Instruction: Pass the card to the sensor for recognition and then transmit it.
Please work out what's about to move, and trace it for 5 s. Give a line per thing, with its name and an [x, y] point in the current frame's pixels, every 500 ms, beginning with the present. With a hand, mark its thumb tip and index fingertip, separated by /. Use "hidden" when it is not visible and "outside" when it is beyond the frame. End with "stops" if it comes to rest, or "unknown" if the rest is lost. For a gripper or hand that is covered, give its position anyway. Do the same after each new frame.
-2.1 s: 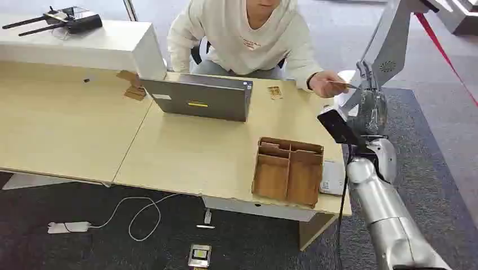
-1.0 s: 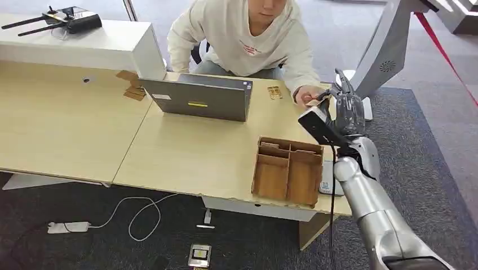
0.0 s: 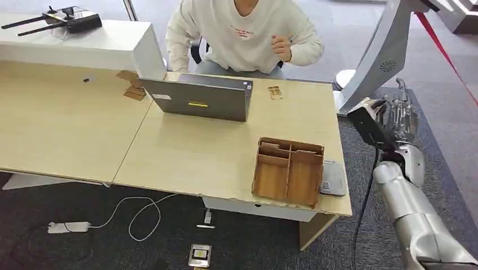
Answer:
patterned wooden card: [370, 107] hidden hidden hidden hidden hidden hidden hidden hidden hidden [335, 102]
five-fingered robot hand: [376, 113]/[373, 105] [363, 130]/[360, 122] [350, 147]/[347, 139] [345, 156]/[342, 147] [345, 159]/[344, 150] [346, 162]/[345, 153] [346, 164]/[346, 155] [345, 165]/[345, 156] [350, 150]/[350, 141] [358, 124]/[358, 116] [348, 103]/[348, 95]
human hand on the right: [273, 37]/[272, 42] outside outside outside outside outside outside outside outside outside [288, 55]/[292, 59]

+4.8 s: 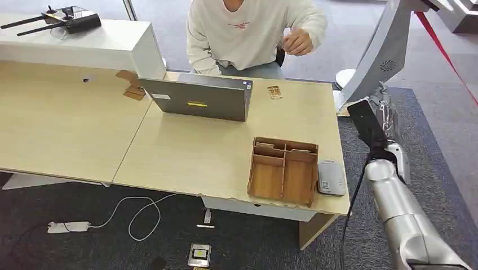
patterned wooden card: [350, 109] [312, 92] [300, 93] [298, 94] [298, 94] [299, 94] [294, 95] [296, 95] [296, 96] [295, 95] [294, 92]
five-fingered robot hand: [362, 109]/[363, 101] [327, 94]/[326, 86] [313, 94]/[311, 85] [313, 94]/[314, 83] [325, 89]/[345, 68] [337, 84]/[376, 52] [341, 119]/[373, 84] [338, 125]/[350, 94] [322, 146]/[321, 106] [313, 151]/[310, 113] [308, 152]/[304, 113]
human hand on the right: [285, 41]/[288, 44] [293, 75]/[298, 82] [299, 86]/[307, 90] [296, 88]/[305, 90] [296, 88]/[304, 90] [296, 87]/[304, 91] [293, 88]/[301, 92] stops
human hand on the left: outside outside outside outside outside [245, 74]/[240, 77] [226, 71]/[218, 81] [226, 72]/[215, 81] [230, 66]/[222, 70] [240, 73]/[237, 77] outside

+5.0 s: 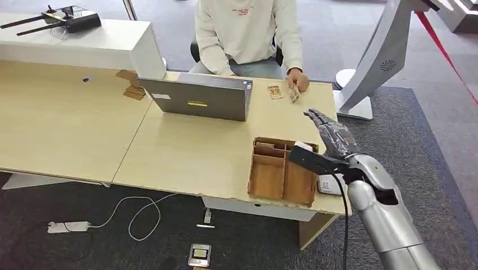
patterned wooden card: [294, 92] [285, 92] [276, 92] stops
five-fingered robot hand: [308, 152]/[304, 113] [303, 156]/[299, 118] [298, 159]/[294, 123] [297, 160]/[293, 125] [297, 161]/[294, 126] [299, 160]/[299, 123] [302, 158]/[306, 117] [305, 157]/[313, 117] [306, 160]/[312, 121] [304, 161]/[308, 122] [301, 160]/[302, 122]
human hand on the right: [291, 87]/[300, 91] [296, 91]/[304, 94] [301, 95]/[307, 98] stops

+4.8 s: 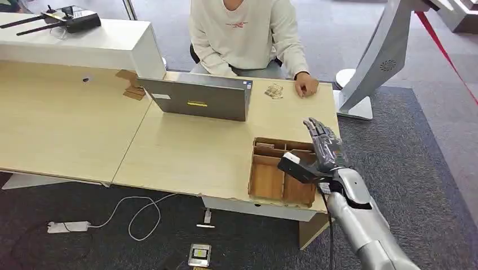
patterned wooden card: [300, 153] [300, 153] [300, 153] [301, 152] [305, 141] [324, 115] [327, 97] [290, 101] [280, 104] [301, 86] [293, 84]
five-fingered robot hand: [301, 160]/[303, 122] [300, 160]/[301, 123] [300, 158]/[298, 128] [301, 153]/[297, 139] [311, 138]/[305, 133] [335, 108]/[329, 105] [339, 91]/[331, 88] [297, 94]/[291, 91] [286, 99]/[279, 95] [340, 91]/[353, 60] outside
human hand on the right: [300, 95]/[305, 95] [300, 95]/[305, 95] [300, 95]/[305, 95] [300, 95]/[305, 95] [300, 95]/[305, 95] [302, 86]/[307, 89] [303, 84]/[308, 91] [286, 98]/[293, 105] [276, 98]/[283, 105] [298, 82]/[303, 89] [295, 79]/[299, 84]

